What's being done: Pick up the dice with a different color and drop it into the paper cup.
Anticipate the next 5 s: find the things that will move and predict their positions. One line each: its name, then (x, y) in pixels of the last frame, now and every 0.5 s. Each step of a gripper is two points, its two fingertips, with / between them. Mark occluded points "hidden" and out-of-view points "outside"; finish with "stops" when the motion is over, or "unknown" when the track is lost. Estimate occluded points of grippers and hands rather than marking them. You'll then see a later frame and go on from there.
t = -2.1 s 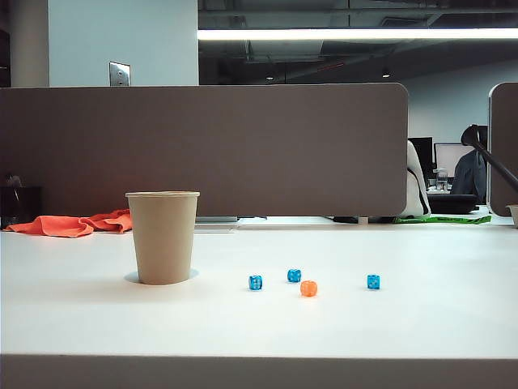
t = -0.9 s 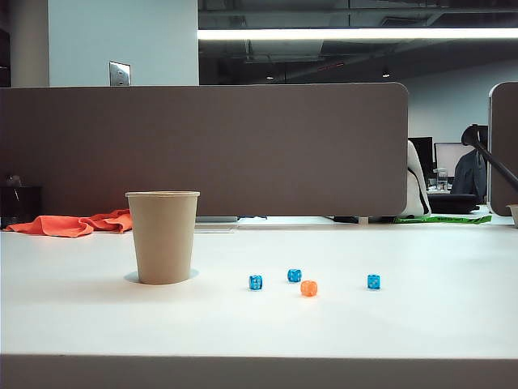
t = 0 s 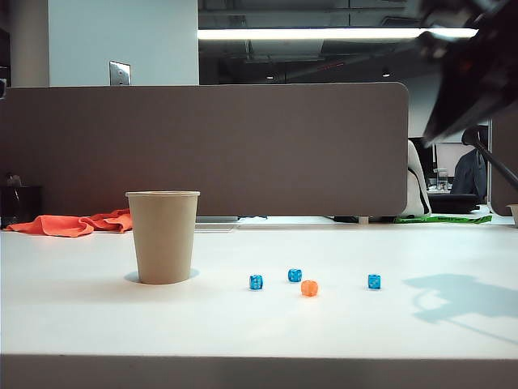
robot's left gripper: (4, 97)/(4, 97) (8, 60)/(8, 60) (3, 30)/(3, 30) outside outside stops
robot's right gripper: (429, 132)/(432, 133) (347, 173)/(350, 173) (338, 191)/(342, 191) (326, 191)/(330, 191) (309, 205)/(313, 205) (301, 215)/(329, 217) (300, 237)/(329, 237) (296, 242)/(337, 240) (293, 246)/(332, 244) (295, 273)/(334, 269) (276, 263)/(314, 261)

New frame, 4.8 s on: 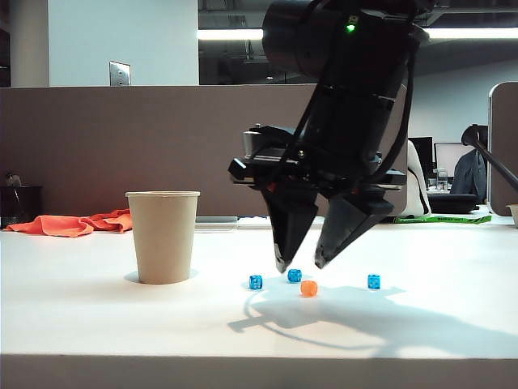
robot's right gripper: (281, 267)/(319, 264) (277, 271)/(316, 268) (280, 279)/(318, 276) (284, 279)/(321, 276) (285, 284)/(320, 282) (289, 284)/(316, 282) (293, 284)/(313, 282) (293, 284)/(312, 282) (295, 284)/(311, 282) (290, 280)/(308, 279) (286, 291)/(304, 290)

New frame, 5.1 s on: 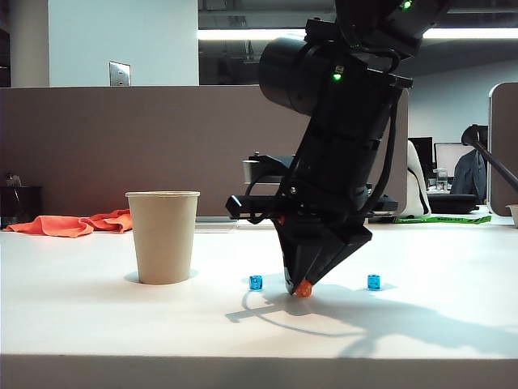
orange dice: (303, 289) (298, 277) (252, 197) (174, 131) hidden hidden hidden hidden hidden hidden hidden
robot's right gripper: (288, 291)/(303, 290) (293, 290)/(303, 289) (250, 208)/(259, 208) (170, 131)/(180, 134) (149, 121)/(167, 128) (148, 120)/(166, 127) (189, 102)/(192, 103) (321, 81)/(324, 82) (448, 72)/(451, 73) (514, 54)/(516, 54) outside

